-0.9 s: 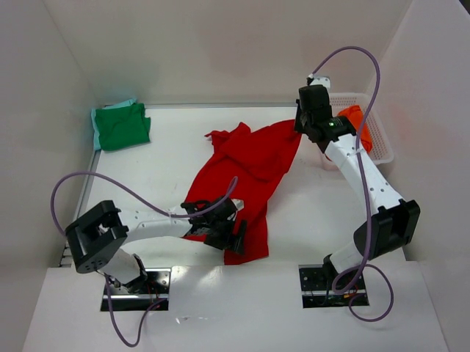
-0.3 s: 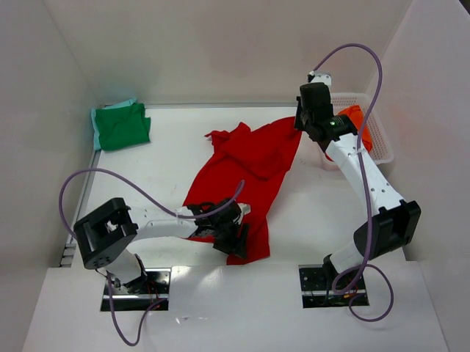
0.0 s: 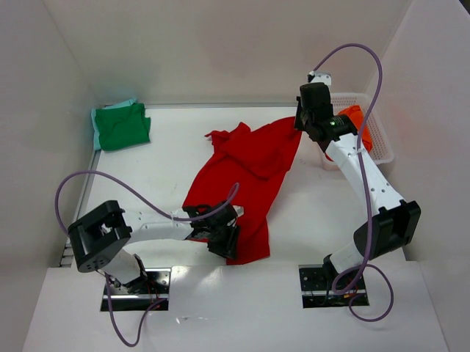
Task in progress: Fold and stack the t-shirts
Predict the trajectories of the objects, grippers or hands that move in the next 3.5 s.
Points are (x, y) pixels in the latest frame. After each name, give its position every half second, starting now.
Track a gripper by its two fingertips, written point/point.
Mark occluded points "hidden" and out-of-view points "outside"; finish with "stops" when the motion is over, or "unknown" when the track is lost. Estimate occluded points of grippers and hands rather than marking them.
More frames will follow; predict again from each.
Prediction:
red t-shirt: (244, 182) (244, 182) (245, 166) (210, 140) (263, 140) (237, 172) (225, 153) (238, 111)
robot's left gripper: (227, 257)/(236, 259) (230, 259)/(230, 259) (206, 171)/(206, 171) (140, 113)/(140, 113) (78, 119)/(78, 119) (113, 100)/(113, 100) (130, 98)/(130, 98) (129, 75)/(129, 75)
robot's right gripper: (303, 119)/(303, 119) (304, 119)/(304, 119) (311, 99)/(311, 99) (333, 73)/(333, 73) (393, 79)/(393, 79) (349, 54)/(349, 54) (313, 66)/(313, 66) (326, 47)/(326, 47)

